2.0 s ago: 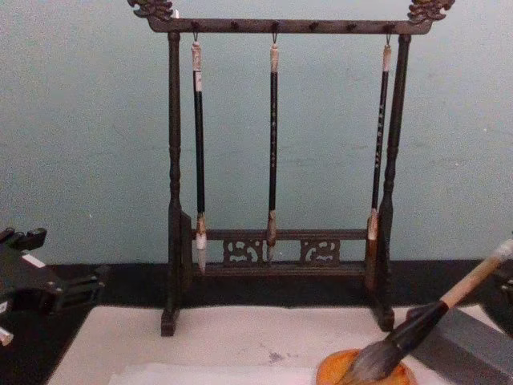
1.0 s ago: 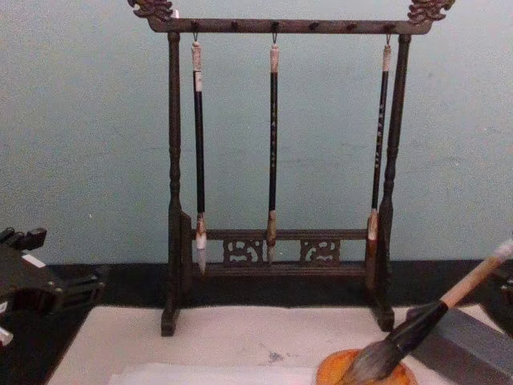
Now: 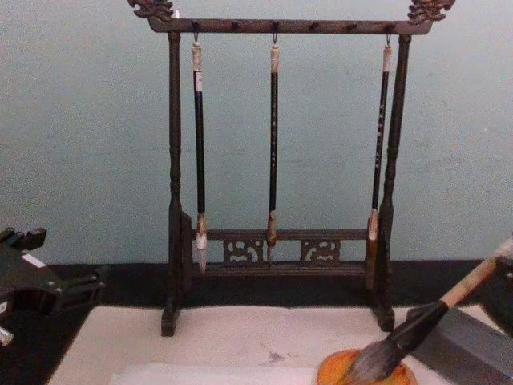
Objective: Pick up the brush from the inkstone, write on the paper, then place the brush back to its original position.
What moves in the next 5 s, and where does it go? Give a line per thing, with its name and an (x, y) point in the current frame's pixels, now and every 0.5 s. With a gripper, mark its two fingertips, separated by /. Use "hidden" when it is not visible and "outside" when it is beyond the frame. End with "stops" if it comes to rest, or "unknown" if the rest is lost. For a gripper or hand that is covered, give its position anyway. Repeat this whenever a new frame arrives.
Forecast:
robot's right gripper: (501, 260)/outside outside outside (502, 243)/outside (490, 233)/outside (478, 233)/(501, 281) (467, 231)/(490, 278) (468, 232)/(489, 277) (472, 243)/(484, 266) (478, 252)/(482, 260) (474, 245)/(478, 253)

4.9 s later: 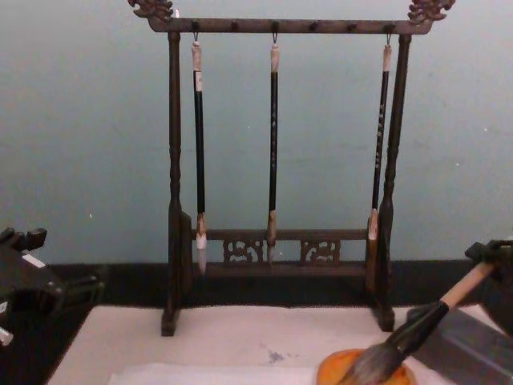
large calligraphy brush with wooden handle: (421, 323) (418, 305) (427, 280) (432, 254) (397, 234) (348, 224) (283, 245) (237, 286) (219, 313) (226, 323) (236, 314)
robot's right gripper: (478, 251)/(482, 260) (466, 225)/(470, 233) (473, 185)/(478, 193) (468, 142)/(475, 147) (419, 109)/(428, 110) (342, 100)/(351, 98) (270, 124)/(280, 120) (221, 160)/(231, 157) (198, 188)/(208, 184) (202, 202)/(212, 198) (214, 194)/(224, 190)

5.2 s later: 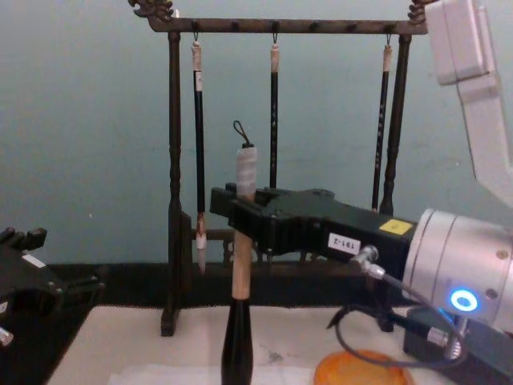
large calligraphy brush with wooden handle: (240, 310) (249, 304) (257, 287) (263, 263) (283, 242) (333, 214) (378, 212) (420, 230) (431, 259) (434, 290) (431, 307)
robot's right gripper: (219, 192)/(229, 189) (231, 187)/(241, 183) (237, 184)/(247, 181) (246, 152)/(256, 149) (268, 129)/(278, 127) (342, 95)/(351, 97) (401, 92)/(410, 96) (471, 128)/(477, 135) (496, 191)/(501, 201) (496, 226)/(500, 236) (491, 237)/(496, 247)

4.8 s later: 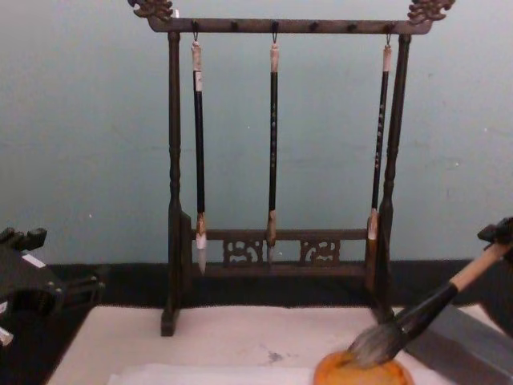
large calligraphy brush with wooden handle: (433, 302) (428, 314) (426, 320) (422, 322) stops
robot's right gripper: (493, 234)/(497, 244) (491, 246)/(496, 255) (489, 255)/(494, 264) (482, 258)/(488, 267) (480, 260)/(485, 269) (479, 257)/(486, 271) (470, 244)/(492, 282) (470, 240)/(500, 294) (498, 233)/outside (503, 219)/outside (494, 212)/outside

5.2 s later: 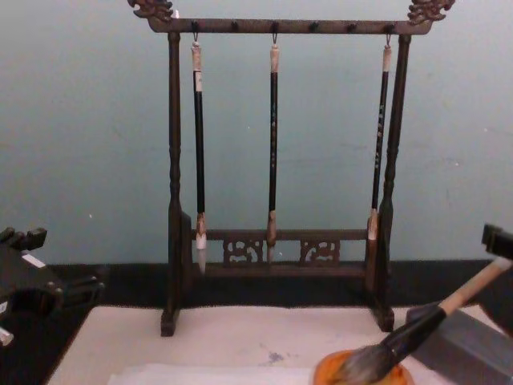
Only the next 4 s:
robot's right gripper: (490, 227)/outside (487, 255)/outside (493, 249)/outside stops

